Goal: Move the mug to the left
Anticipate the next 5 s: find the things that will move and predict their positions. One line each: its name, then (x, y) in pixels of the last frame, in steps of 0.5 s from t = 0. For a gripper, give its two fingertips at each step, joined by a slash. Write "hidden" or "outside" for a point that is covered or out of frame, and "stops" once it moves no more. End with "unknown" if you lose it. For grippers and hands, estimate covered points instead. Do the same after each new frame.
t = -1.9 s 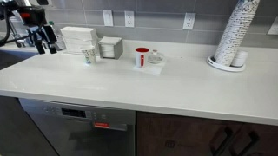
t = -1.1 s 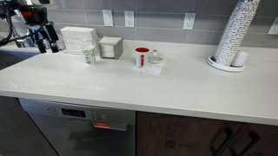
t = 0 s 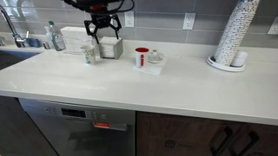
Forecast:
white mug with red handle and interior: (142, 57) (142, 57) (142, 57) (142, 57) (142, 57) (142, 57) (142, 57) (142, 57) (141, 57) (132, 53) (111, 47)
gripper: (118, 39)/(100, 44) (117, 38)/(99, 43) (119, 38)/(102, 43) (129, 42)/(114, 46) (136, 47)/(122, 51) (139, 50)/(126, 54) (139, 53)/(130, 56) (138, 55)/(136, 56) (136, 55)/(135, 55) (129, 49)/(127, 49) (106, 41)/(104, 42)

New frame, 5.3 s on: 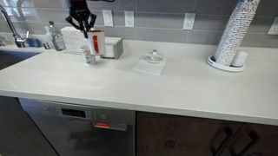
white mug with red handle and interior: (96, 43) (87, 40) (74, 37) (59, 35) (61, 39) (64, 43) (66, 45) (72, 49) (77, 51) (79, 52) (79, 52)
gripper: (90, 38)/(88, 38) (76, 33)/(74, 34) (68, 32)/(66, 33) (48, 28)/(46, 29) (54, 36)/(52, 36) (58, 40)/(56, 40) (58, 41)/(57, 42) (67, 46)/(65, 47) (72, 48)/(70, 48) (73, 49)/(72, 50) (74, 50)/(73, 50)

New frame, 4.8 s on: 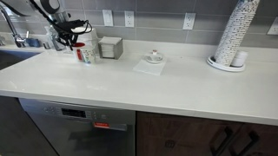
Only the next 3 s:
gripper: (74, 50)/(73, 50) (74, 50)/(73, 50) (74, 49)/(73, 50) (76, 46)/(70, 48) (77, 38)/(64, 43) (75, 33)/(59, 36) (66, 23)/(43, 21)

